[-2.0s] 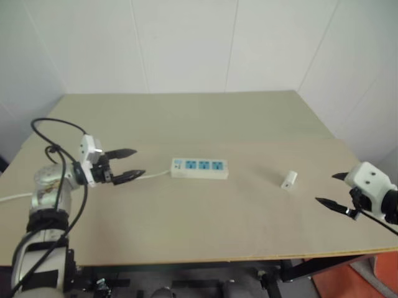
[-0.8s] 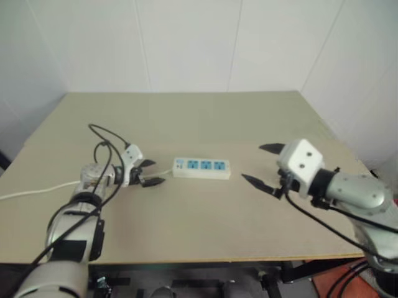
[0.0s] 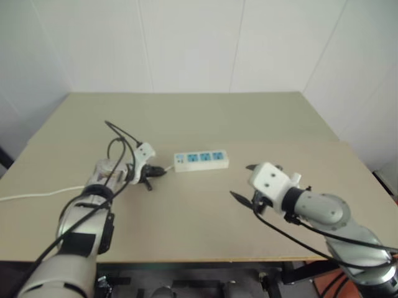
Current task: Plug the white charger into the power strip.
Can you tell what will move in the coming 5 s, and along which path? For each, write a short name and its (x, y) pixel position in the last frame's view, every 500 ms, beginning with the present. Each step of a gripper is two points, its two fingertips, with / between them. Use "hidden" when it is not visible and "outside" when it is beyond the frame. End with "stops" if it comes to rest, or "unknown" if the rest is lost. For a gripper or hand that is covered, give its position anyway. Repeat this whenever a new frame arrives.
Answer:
white power strip with blue sockets: (201, 161) (209, 172) (206, 181) (203, 189) (203, 189) (203, 189) (203, 189) (205, 196) (211, 200) stops
left gripper: (165, 169)/(167, 173) (175, 190)/(177, 192) (174, 188)/(177, 199) (171, 176)/(177, 200) (177, 173)/(184, 196) (180, 179)/(187, 200) (181, 182)/(189, 201) (184, 188)/(189, 208) (190, 190)/(194, 211) stops
right gripper: (245, 167)/(229, 191) (242, 169)/(228, 192) (242, 170)/(228, 193) (243, 171)/(229, 194) (245, 172)/(231, 195) (248, 173)/(233, 195) (249, 172)/(234, 193) (267, 163)/(259, 189) (275, 162)/(295, 180) (275, 176)/(300, 185) (271, 178)/(298, 187)

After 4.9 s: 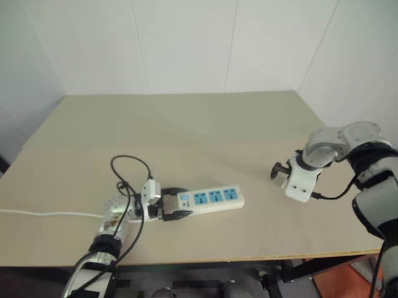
white charger: (289, 181) (289, 181) (288, 181) (269, 161) (245, 154) (213, 173) (201, 181) (195, 187) (195, 190) (197, 192) (199, 192)
right gripper: (271, 178)/(298, 187) (271, 178)/(298, 188) (280, 184)/(294, 187) (260, 158)/(266, 168) (241, 144)/(236, 156) (209, 162)/(206, 175) (197, 171)/(194, 183) (191, 177)/(187, 189) (191, 181)/(188, 193) (193, 183)/(190, 195) (195, 183)/(192, 195)

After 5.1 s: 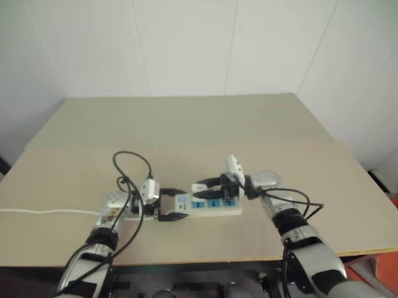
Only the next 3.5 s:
left gripper: (187, 192)/(189, 215) (185, 194)/(188, 216) (183, 195)/(185, 217) (182, 195)/(184, 217) (183, 196)/(185, 219) (180, 194)/(181, 222) (161, 188)/(159, 215) (145, 183)/(141, 209)
right gripper: (195, 183)/(192, 195) (193, 185)/(190, 197) (189, 187)/(186, 199) (188, 187)/(186, 202) (188, 189)/(188, 214) (197, 186)/(196, 214) (232, 180)/(233, 209) (260, 176)/(263, 205)

